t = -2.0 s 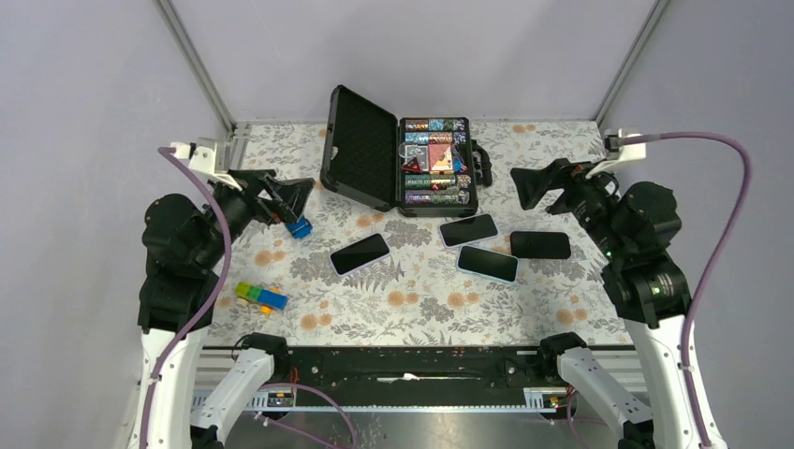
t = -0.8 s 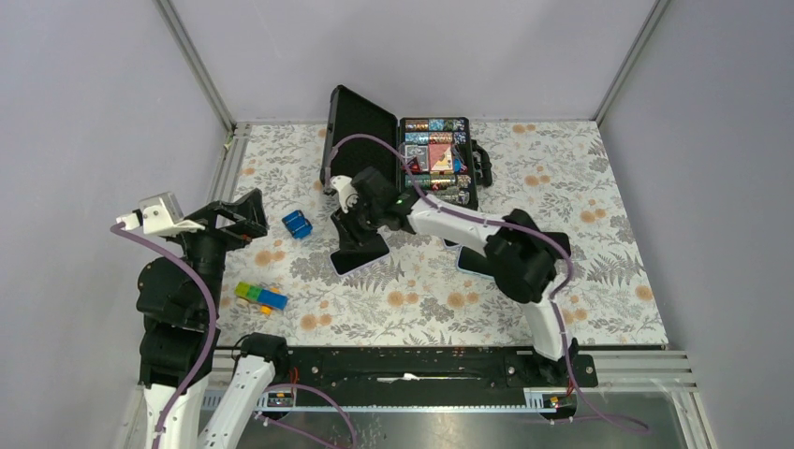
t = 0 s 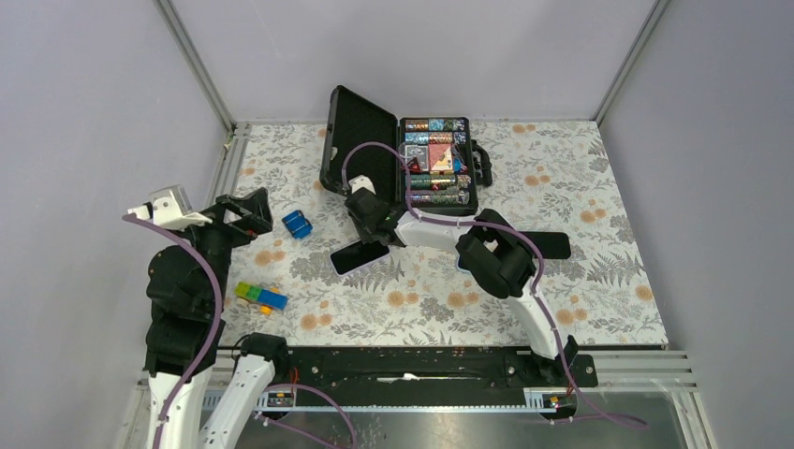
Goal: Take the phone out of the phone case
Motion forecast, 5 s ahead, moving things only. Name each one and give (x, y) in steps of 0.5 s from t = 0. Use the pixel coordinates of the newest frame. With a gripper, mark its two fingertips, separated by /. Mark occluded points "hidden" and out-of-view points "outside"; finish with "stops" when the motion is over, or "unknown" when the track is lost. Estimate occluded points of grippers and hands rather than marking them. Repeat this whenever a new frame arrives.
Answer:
black phone in lavender case: (360, 256) (366, 262) (370, 282) (370, 283) (370, 283) (370, 283) (370, 283) (370, 283) (371, 282) (379, 278) (389, 262)
robot's left gripper: (224, 200)/(264, 186) (241, 198)/(279, 187) (262, 196)/(299, 194) (219, 208)/(258, 197) (205, 207)/(244, 191) (210, 207)/(249, 190) (211, 208)/(250, 191) (216, 208)/(255, 194) (224, 207)/(264, 196) (246, 206)/(282, 194) (284, 227)/(313, 210)
robot's right gripper: (365, 233)/(374, 228) (377, 243)/(386, 237) (383, 268)/(405, 253) (369, 279)/(384, 251) (369, 294)/(376, 265) (375, 298)/(380, 269) (377, 298)/(381, 268) (378, 299)/(383, 268) (380, 297)/(383, 270) (380, 291)/(391, 267) (384, 269)/(404, 253)

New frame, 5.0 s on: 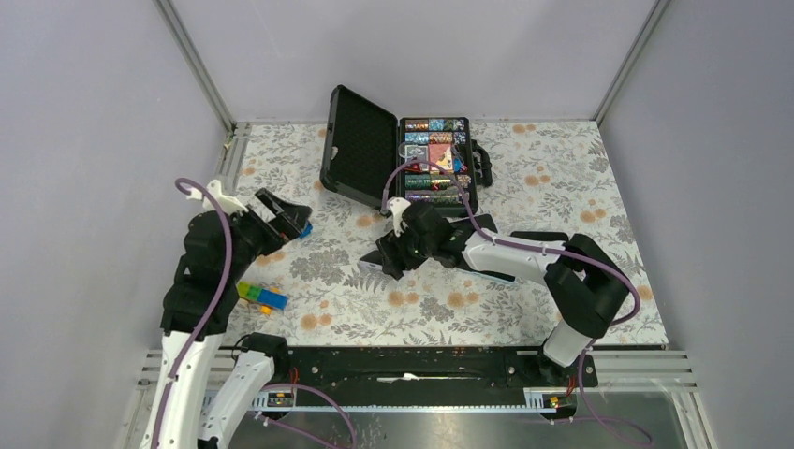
black phone in lavender case: (388, 262) (394, 278) (395, 278) (395, 278) (395, 278) (395, 279) (388, 280) (385, 279) (378, 270) (375, 255) (376, 243)
robot's left gripper: (281, 225)/(310, 208) (315, 269)/(334, 245) (318, 265)/(337, 241) (312, 266)/(333, 242) (313, 271)/(332, 246) (340, 275)/(358, 253) (362, 275)/(373, 262) (376, 269)/(377, 267) (371, 261)/(373, 259) (366, 240)/(368, 239) (370, 226)/(371, 225)
robot's right gripper: (385, 270)/(405, 253) (384, 278)/(407, 264) (393, 293)/(415, 272) (388, 294)/(409, 270) (388, 290)/(407, 271) (386, 286)/(407, 276) (377, 287)/(397, 281) (374, 285)/(394, 281) (385, 277)/(408, 270) (398, 264)/(417, 258) (408, 266)/(418, 262)

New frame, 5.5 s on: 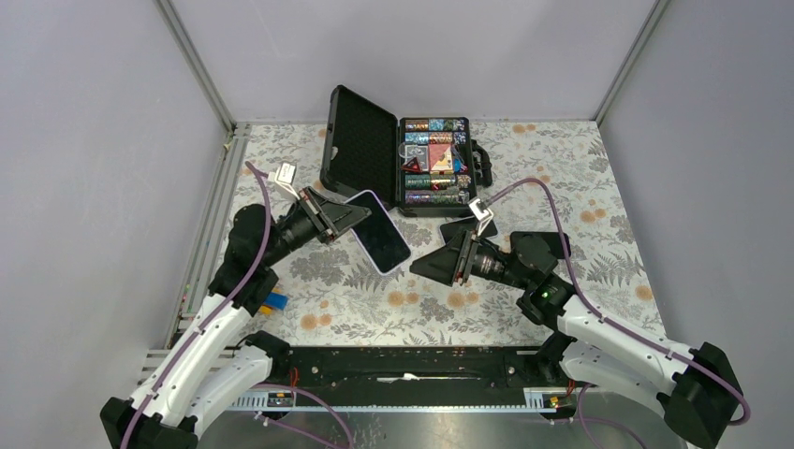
black phone in lavender case: (377, 232) (375, 230) (374, 218) (375, 210) (375, 210) (369, 205) (370, 202) (367, 194) stops
robot's left gripper: (369, 210)/(370, 209) (366, 207)/(366, 206) (364, 196)/(364, 194) (366, 188)/(366, 187) (363, 188)/(364, 185) (358, 183)/(358, 182) (358, 178)/(359, 177) (357, 168)/(357, 166) stops
robot's right gripper: (410, 266)/(413, 262) (406, 244)/(405, 243) (408, 232)/(406, 233) (403, 218)/(400, 221) (392, 216)/(392, 217) (386, 211)/(385, 212) (391, 206)/(389, 212) (402, 196)/(396, 204) (404, 201)/(403, 205) (405, 198)/(404, 201) (406, 196)/(406, 196)

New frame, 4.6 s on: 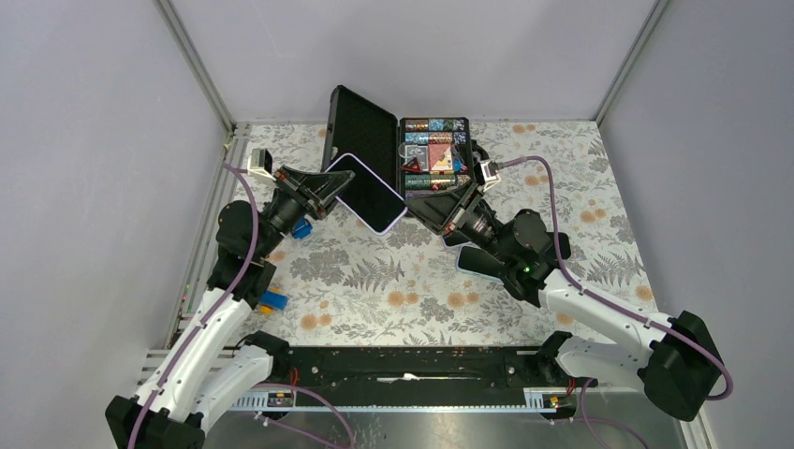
robot's left gripper: (353, 173)/(353, 171) (355, 169)/(354, 167) (359, 172)/(357, 170) (354, 164)/(351, 161) (360, 173)/(358, 171) (359, 175)/(358, 172) (360, 170)/(359, 168) (368, 158)/(366, 156) (361, 160)/(358, 158) (366, 163)/(364, 161) (367, 161)/(366, 159)
robot's right gripper: (405, 198)/(404, 199) (406, 196)/(406, 196) (413, 196)/(413, 196) (406, 227)/(418, 228) (409, 216)/(409, 209) (408, 201)/(406, 202) (405, 197)/(403, 198) (408, 188)/(405, 190) (410, 193)/(406, 196) (411, 196)/(407, 198) (403, 195)/(402, 199)

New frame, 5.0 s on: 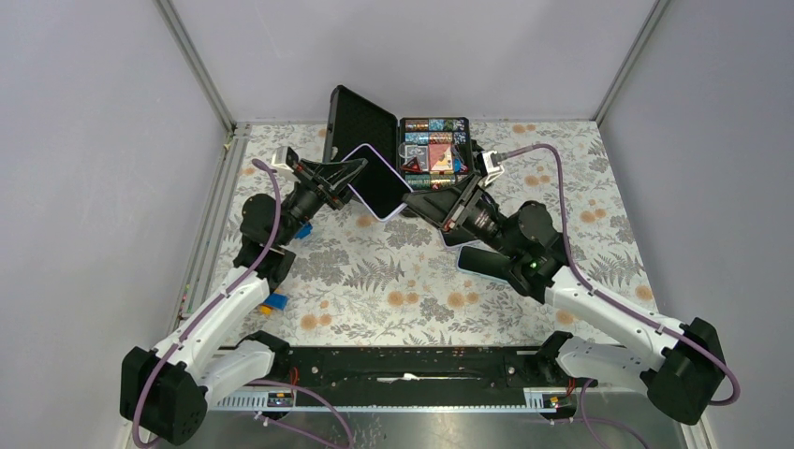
robot's right gripper: (403, 195)/(402, 197) (406, 193)/(404, 200) (407, 194)/(406, 197) (405, 182)/(403, 184) (410, 183)/(407, 186) (403, 190)/(403, 190) (403, 202)/(404, 203) (386, 233)/(392, 218) (385, 220)/(390, 210) (384, 214)/(388, 209) (385, 213)/(390, 206)

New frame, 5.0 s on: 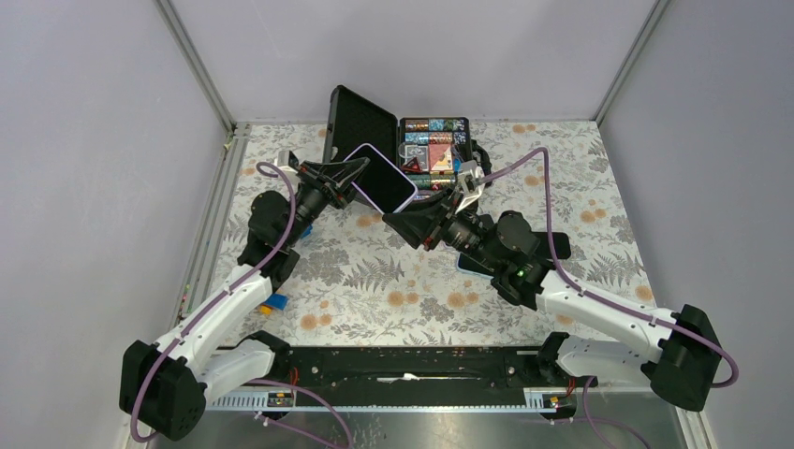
robot's right gripper: (384, 213)/(390, 206) (388, 219)/(392, 211) (392, 219)/(395, 214) (402, 225)/(412, 210) (409, 230)/(419, 215) (411, 193)/(414, 193) (414, 187)/(414, 189) (408, 179)/(407, 180) (412, 184)/(411, 185) (409, 193)/(408, 192) (407, 201)/(407, 199)

